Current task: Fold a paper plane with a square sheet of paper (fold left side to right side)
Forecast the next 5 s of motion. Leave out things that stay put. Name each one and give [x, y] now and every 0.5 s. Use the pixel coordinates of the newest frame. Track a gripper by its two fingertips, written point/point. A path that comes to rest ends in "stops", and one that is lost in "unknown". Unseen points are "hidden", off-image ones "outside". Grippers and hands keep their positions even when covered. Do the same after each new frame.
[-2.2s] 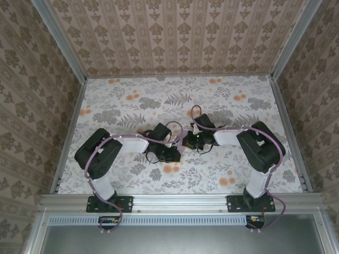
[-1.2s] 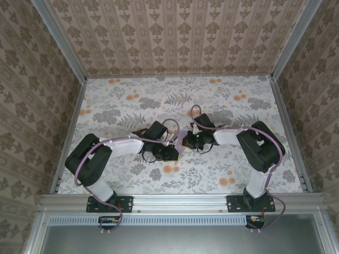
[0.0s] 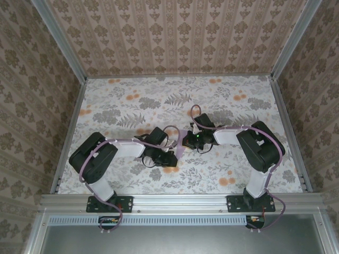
purple paper plane: [184, 142] [184, 142] [184, 142] [184, 142] [183, 145] [182, 147] [181, 150] [184, 151] stops
robot's left gripper: [175, 166]/[177, 166] [169, 151]/[174, 151] [142, 132]/[156, 130] [136, 133]/[152, 131] [134, 134]/[149, 131] [133, 135]/[149, 132] [133, 135]/[148, 132] [133, 135]/[148, 132] [133, 131]/[149, 127] stops
robot's right gripper: [183, 145]/[183, 145] [185, 141]/[187, 142] [191, 131]/[200, 134] [180, 142]/[194, 143] [186, 146]/[189, 146] [178, 140]/[178, 140] [187, 155]/[187, 155] [191, 155]/[193, 155] [192, 147]/[199, 147] [185, 156]/[197, 155] [185, 161]/[194, 160]

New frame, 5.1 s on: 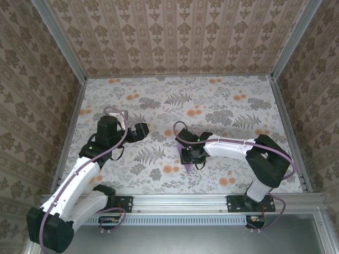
purple paper plane: [186, 151] [185, 144] [185, 138] [184, 117] stops
robot's left gripper: [131, 130]/[146, 127] [130, 130]/[145, 126] [130, 131]/[145, 127] [129, 134]/[144, 131] [128, 135]/[143, 131] [128, 135]/[144, 131] [129, 135]/[144, 132] [128, 135]/[143, 131] [119, 130]/[134, 125] [102, 127]/[121, 122] [98, 130]/[117, 128]
robot's right gripper: [185, 161]/[193, 160] [187, 160]/[188, 160] [185, 147]/[185, 147] [185, 125]/[185, 125] [186, 123]/[186, 123] [185, 124]/[186, 124] [185, 124]/[187, 124] [184, 122]/[188, 122] [198, 119]/[210, 119] [220, 128]/[240, 130] [235, 126]/[255, 129]

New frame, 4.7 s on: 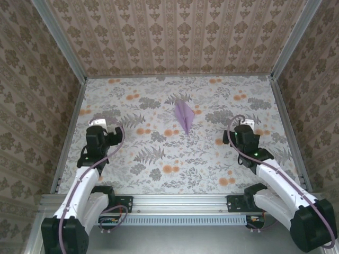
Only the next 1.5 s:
robot's left gripper: [98, 131]/[118, 128] [101, 129]/[119, 127] [104, 123]/[121, 123] [104, 118]/[122, 118]
robot's right gripper: [229, 132]/[249, 135] [232, 126]/[251, 128] [225, 119]/[244, 118] [226, 119]/[244, 118]

